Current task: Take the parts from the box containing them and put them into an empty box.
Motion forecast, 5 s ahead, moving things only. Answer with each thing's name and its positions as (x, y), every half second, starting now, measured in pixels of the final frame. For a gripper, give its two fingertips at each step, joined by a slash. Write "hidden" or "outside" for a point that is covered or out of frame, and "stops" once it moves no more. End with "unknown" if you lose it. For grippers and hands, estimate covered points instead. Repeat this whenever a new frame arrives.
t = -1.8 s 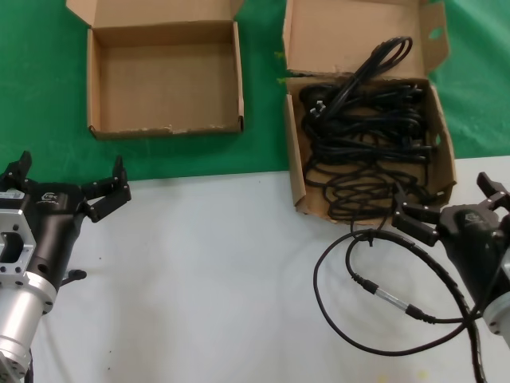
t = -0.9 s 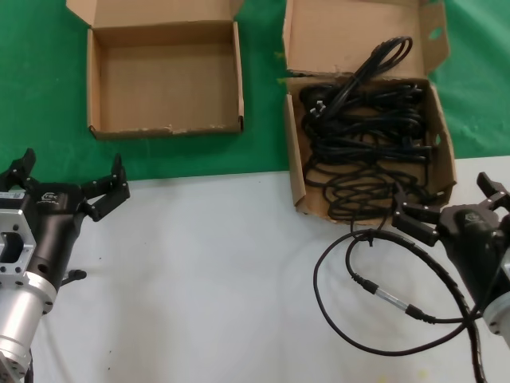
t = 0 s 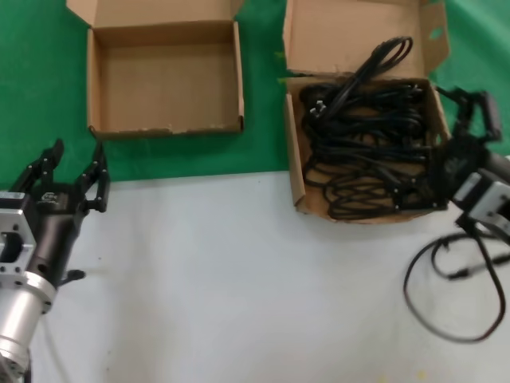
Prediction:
bundled black power cord: (357, 83) (357, 83) (357, 83) (357, 83) (357, 84) (361, 78) (342, 41) (267, 12) (204, 31) (193, 52) (183, 72)
robot's left gripper: (55, 143)/(101, 145) (71, 141)/(88, 142) (77, 141)/(83, 141) stops
robot's right gripper: (380, 168)/(434, 89) (392, 144)/(389, 61) (380, 118)/(358, 48) (366, 109)/(344, 54) (357, 105)/(345, 77) (354, 97)/(350, 88) (351, 49)/(349, 39) (246, 18)/(243, 8) (180, 43)/(177, 34) (171, 52)/(167, 41) (176, 41)/(173, 6)

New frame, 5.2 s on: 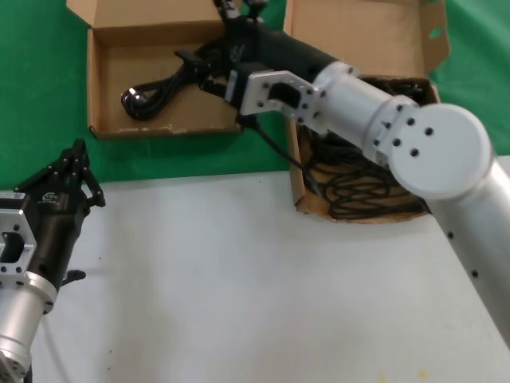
robot's left gripper: (77, 141)/(82, 141) (77, 141)/(82, 141) (76, 141)/(83, 141) (66, 143)/(89, 144) (50, 147)/(100, 149) (32, 154)/(110, 157) (24, 159)/(113, 161) stops
robot's right gripper: (182, 43)/outside (203, 80)/(250, 17) (211, 106)/(275, 39) (243, 116)/(315, 60) (282, 130)/(357, 86) (321, 146)/(399, 114) (360, 165)/(440, 145) (393, 183)/(475, 171) stops

